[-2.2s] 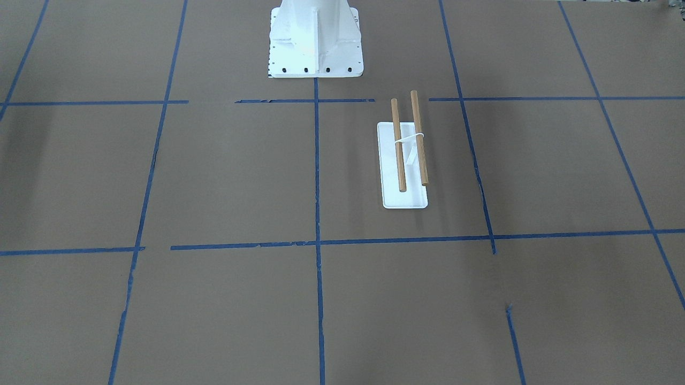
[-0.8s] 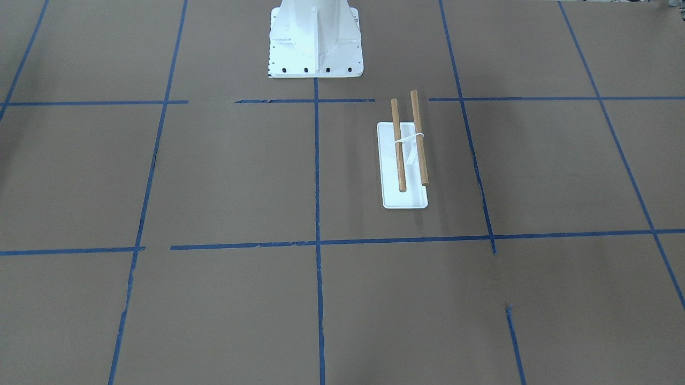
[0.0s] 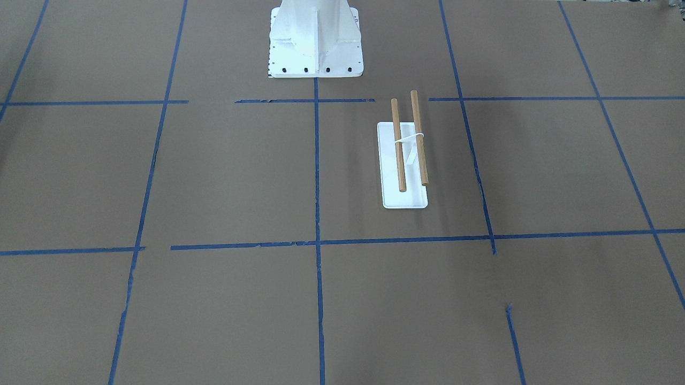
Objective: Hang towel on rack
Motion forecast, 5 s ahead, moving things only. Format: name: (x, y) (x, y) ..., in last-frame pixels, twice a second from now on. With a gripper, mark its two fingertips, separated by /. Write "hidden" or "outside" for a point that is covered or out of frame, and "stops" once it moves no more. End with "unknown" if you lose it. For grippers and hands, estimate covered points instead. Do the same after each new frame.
purple towel: hidden hidden hidden hidden (200, 221) (259, 214) (282, 196) (304, 178) (317, 167) stops
robot's left gripper: outside outside outside outside/(664, 173) (588, 195)/(546, 171) (455, 166)/(419, 157) (386, 159)/(355, 169) (356, 163)/(329, 175) (343, 158)/(321, 167) (332, 152)/(316, 158) (324, 153)/(322, 154)
robot's right gripper: outside outside outside (49, 208)/(46, 210) (176, 202)/(173, 204) (243, 191)/(240, 193) (281, 168)/(279, 170) (303, 145)/(301, 147) (309, 136)/(307, 138) stops

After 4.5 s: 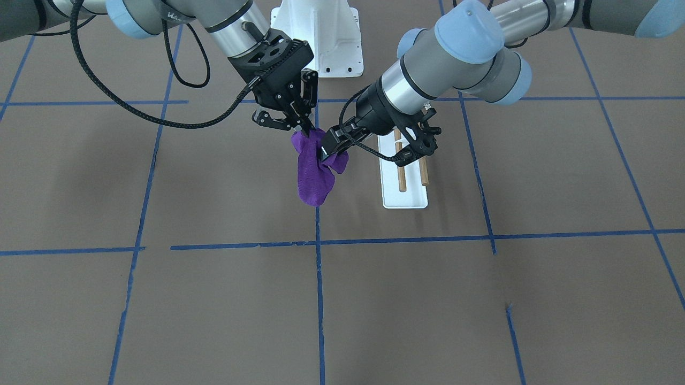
purple towel: (319, 165) (318, 162) (319, 160) (328, 158) (368, 156) (396, 156) (400, 157) (404, 158) (404, 158) (391, 169) (380, 178)
robot's left gripper: (332, 152)/(316, 158) (324, 153)/(322, 154) (325, 153)/(322, 154) (328, 154)/(325, 154) (373, 150)/(370, 150) (405, 150)/(402, 150) (418, 152)/(416, 152) (423, 154)/(420, 154) (441, 158)/(421, 154) (496, 171)/(464, 161) (567, 182)/(532, 170)
robot's right gripper: (310, 135)/(308, 137) (308, 134)/(306, 136) (309, 131)/(306, 133) (305, 110)/(278, 134) (247, 128)/(208, 154) (177, 151)/(137, 177) (133, 158)/(92, 186) (129, 160)/(87, 187) (121, 161)/(78, 188) (70, 173)/(20, 200) outside

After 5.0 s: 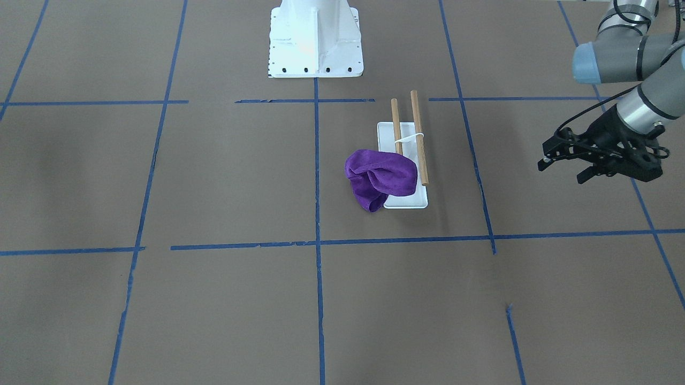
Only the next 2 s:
robot's left gripper: (573, 182)/(537, 170) (674, 179)/(630, 164) outside outside outside

